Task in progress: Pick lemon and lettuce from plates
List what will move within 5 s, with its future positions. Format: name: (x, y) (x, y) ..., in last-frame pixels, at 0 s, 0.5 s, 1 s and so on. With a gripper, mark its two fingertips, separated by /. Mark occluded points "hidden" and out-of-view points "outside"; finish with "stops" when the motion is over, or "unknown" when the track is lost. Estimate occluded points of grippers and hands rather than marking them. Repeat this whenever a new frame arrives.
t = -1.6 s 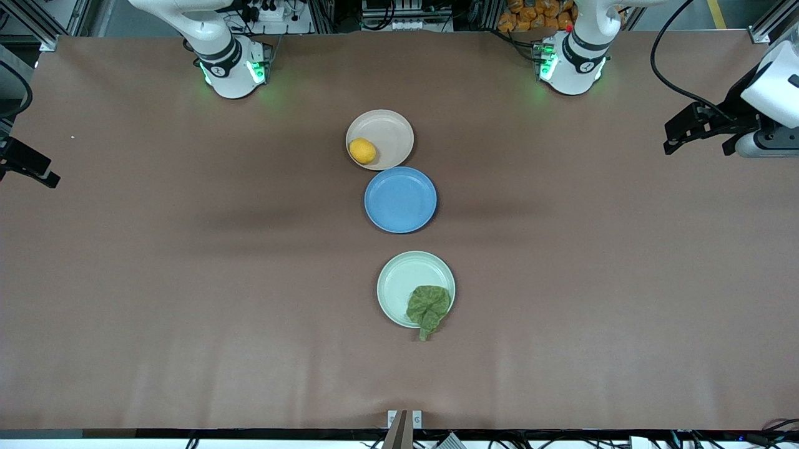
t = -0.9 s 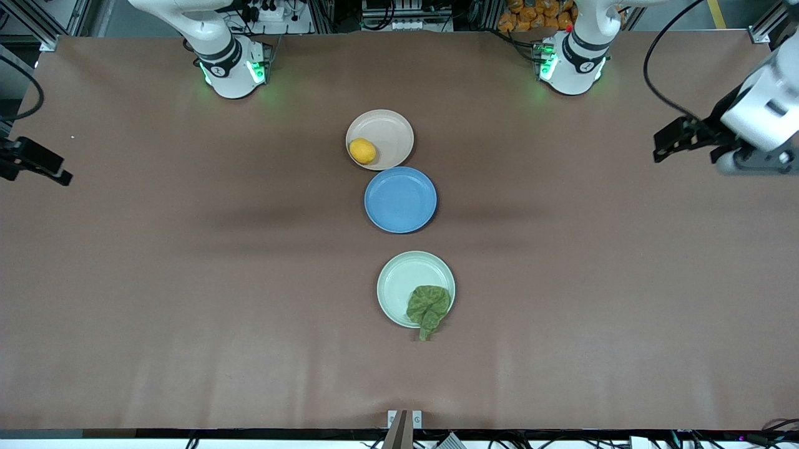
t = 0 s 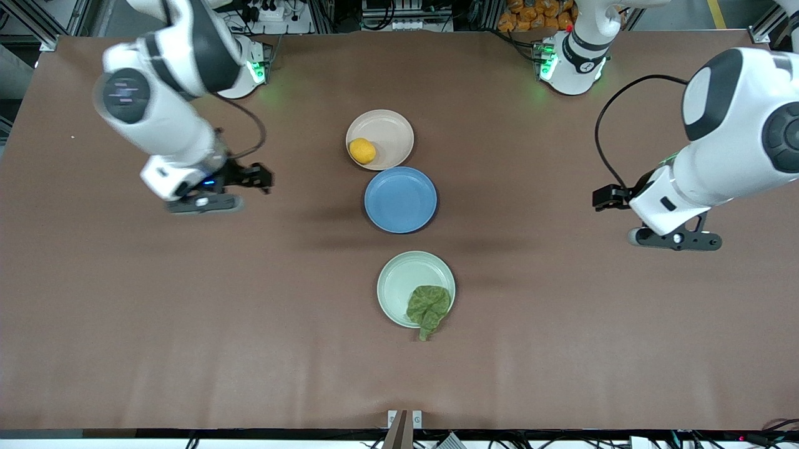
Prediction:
yellow lemon: (362, 151) hidden hidden hidden (363, 152) (363, 156) (362, 160) (335, 170) (262, 197) (181, 231) (167, 247)
robot's left gripper: (598, 207)/(644, 211) (524, 238)/(565, 241) (473, 271)/(510, 268) (450, 286)/(486, 284) (443, 320)/(475, 319) (445, 333)/(479, 333) (415, 315)/(449, 319) (401, 303)/(434, 309) (404, 310)/(438, 316) (417, 319)/(451, 323) (414, 318)/(447, 323)
robot's right gripper: (226, 193)/(266, 190) (293, 171)/(329, 163) (329, 159)/(362, 151) (344, 156)/(374, 149) (350, 152)/(378, 146) (355, 154)/(376, 150) (352, 158)/(374, 155) (322, 167)/(346, 162) (243, 201)/(270, 196) (162, 231)/(190, 224) (152, 245)/(178, 240)

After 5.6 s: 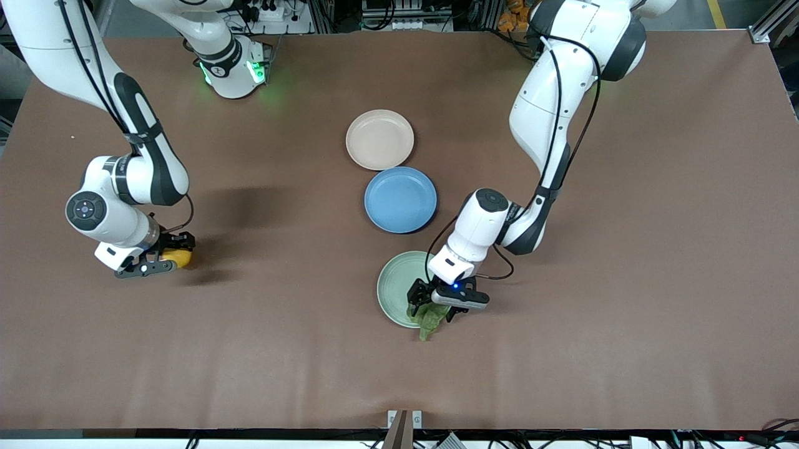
green lettuce leaf: (428, 308) (418, 308) (416, 313) (424, 322) (457, 320) (505, 305) (553, 291) (571, 279) (566, 271) stops
robot's left gripper: (411, 316)/(444, 321) (418, 321)/(432, 323) (423, 324)/(424, 324) (423, 328)/(424, 328) (451, 313)/(452, 313) (521, 300)/(522, 300) (587, 281)/(596, 281) (573, 265)/(607, 265) (597, 245)/(638, 244) (646, 209)/(697, 209) (663, 163)/(718, 166)
robot's right gripper: (162, 252)/(188, 248) (155, 257)/(188, 254) (140, 250)/(175, 247) (104, 234)/(143, 232) (60, 213)/(104, 211) (41, 193)/(88, 194) (25, 182)/(75, 183) (26, 183)/(78, 182) (35, 183)/(87, 181) stops

